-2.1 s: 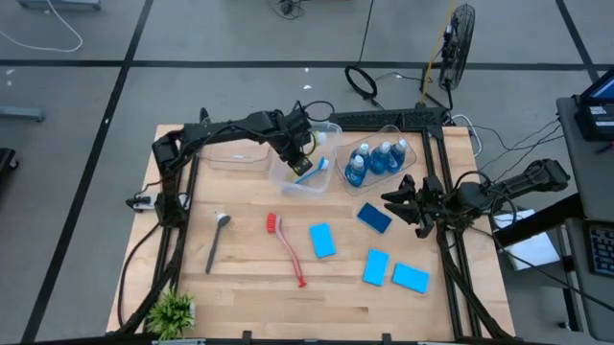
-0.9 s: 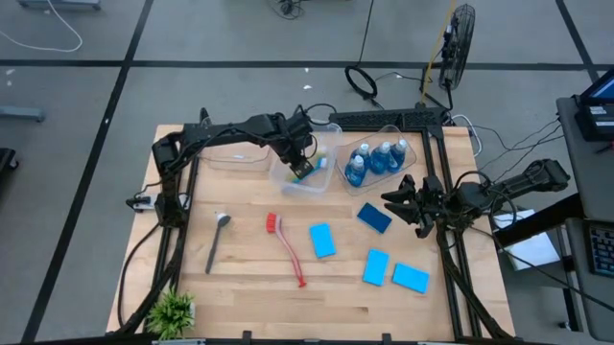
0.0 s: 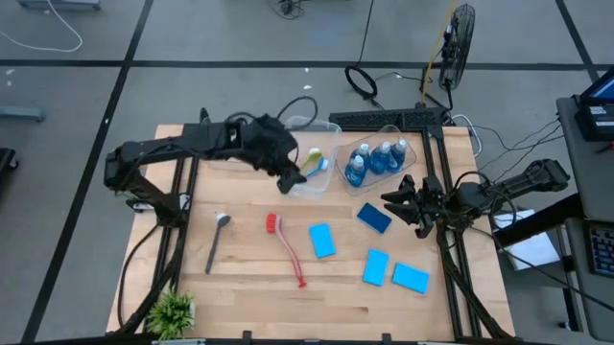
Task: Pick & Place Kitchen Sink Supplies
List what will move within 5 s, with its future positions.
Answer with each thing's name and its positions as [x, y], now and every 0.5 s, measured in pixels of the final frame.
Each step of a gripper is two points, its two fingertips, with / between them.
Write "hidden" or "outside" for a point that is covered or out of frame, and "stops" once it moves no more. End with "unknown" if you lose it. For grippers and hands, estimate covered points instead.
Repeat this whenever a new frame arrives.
red dish brush: [286, 246] [286, 246] [286, 246] [286, 246] [288, 245] [298, 241] [306, 240] [306, 240] [306, 240] [302, 240] [297, 242]
robot's left gripper: [301, 170]/[307, 179] [290, 211]/[299, 219] [285, 226]/[298, 231] [283, 237]/[297, 241] [272, 246]/[286, 249] [283, 255]/[297, 257] [297, 243]/[310, 244] [295, 237]/[308, 238] [295, 240]/[308, 241] [292, 243]/[297, 244] [291, 246]/[293, 246]

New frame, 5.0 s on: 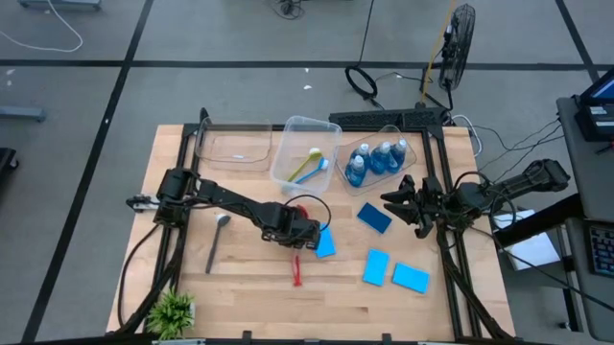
red dish brush: [297, 242] [283, 241] [292, 226] [313, 232] [325, 236] [325, 237] [323, 232] [313, 202] [303, 172] [297, 144] [305, 132]
robot's left gripper: [291, 246]/[293, 246] [282, 242]/[284, 243] [294, 227]/[296, 228] [334, 235]/[334, 238] [329, 247]/[326, 249] [315, 255]/[311, 258] [330, 237]/[330, 239] [308, 212]/[310, 214] [301, 160]/[303, 162] [298, 147]/[300, 149] [312, 128]/[314, 129]

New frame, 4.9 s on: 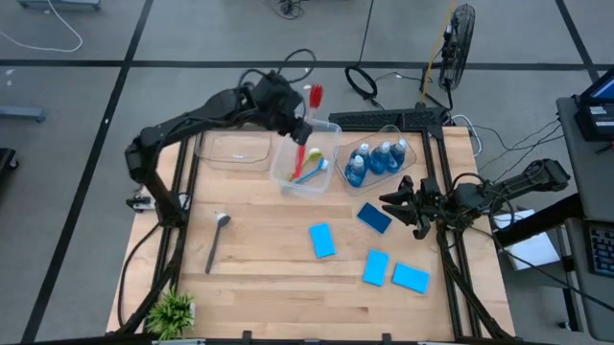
red dish brush: [305, 129] [307, 141] [306, 143] [307, 149] [308, 154] [309, 160] stops
robot's left gripper: [308, 131]/[310, 132] [309, 142]/[310, 144] [307, 144]/[309, 146] [309, 152]/[311, 154] [311, 153]/[314, 157] [312, 152]/[316, 156] [311, 143]/[314, 147] [301, 159]/[304, 163] [271, 183]/[276, 188] [269, 201]/[274, 205] [251, 223]/[257, 227]

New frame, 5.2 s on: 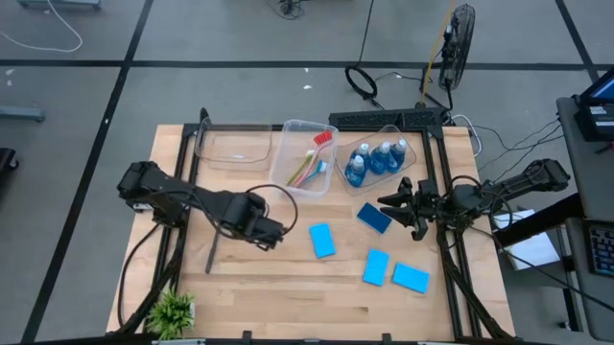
grey dish brush: [217, 240] [217, 240] [217, 240] [217, 240] [217, 240] [215, 240] [235, 240] [270, 240] [244, 232] [270, 224] [280, 201]
robot's left gripper: [240, 227]/[246, 230] [216, 222]/[223, 224] [206, 225]/[217, 227] [206, 227]/[221, 230] [213, 232]/[225, 234] [214, 236]/[218, 236] [240, 239]/[241, 240] [277, 240]/[277, 240] [244, 231]/[243, 232] [278, 221]/[277, 221] [285, 199]/[286, 200]

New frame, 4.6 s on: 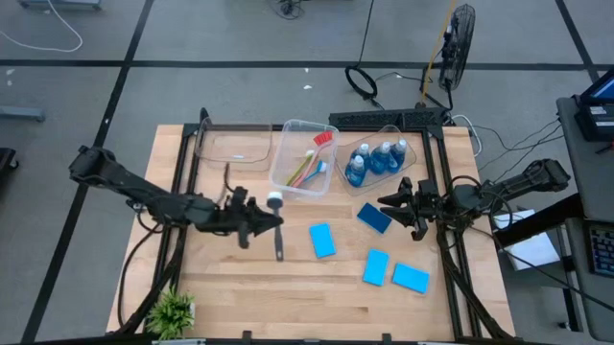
grey dish brush: [276, 222] [281, 196] [299, 182] [303, 168] [307, 154] [309, 144] [302, 151] [296, 157] [295, 161] stops
robot's left gripper: [283, 221]/[283, 222] [287, 192]/[288, 193] [304, 179]/[305, 179] [300, 166]/[301, 166] [300, 152]/[301, 152] [313, 140]/[314, 141] [301, 147]/[302, 148] [297, 155]/[298, 156] [296, 155]/[302, 158] [310, 149]/[319, 155] [308, 174]/[315, 186]
robot's right gripper: [380, 208]/[378, 201] [380, 208]/[378, 201] [379, 209]/[377, 201] [381, 215]/[380, 206] [387, 211]/[386, 203] [387, 208]/[386, 200] [387, 209]/[386, 200] [387, 209]/[386, 200] [387, 209]/[386, 200] [387, 208]/[386, 200] [392, 217]/[389, 208]

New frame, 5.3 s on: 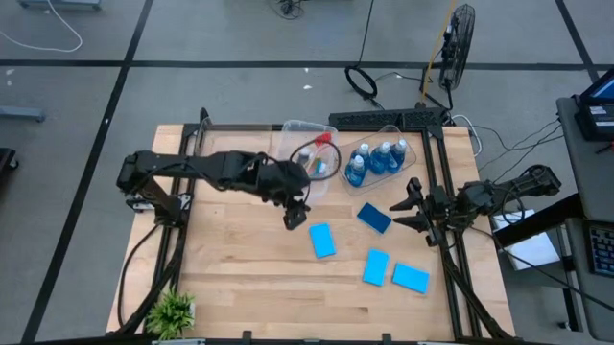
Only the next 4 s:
robot's left gripper: [304, 193]/[310, 207] [303, 201]/[307, 209] [280, 202]/[283, 209] [256, 198]/[258, 205] [245, 202]/[246, 208] stops
robot's right gripper: [393, 219]/[390, 210] [389, 220]/[386, 211] [386, 223]/[387, 215] [384, 222]/[387, 214] [380, 220]/[386, 209] [377, 218]/[384, 204] [378, 218]/[386, 207] stops

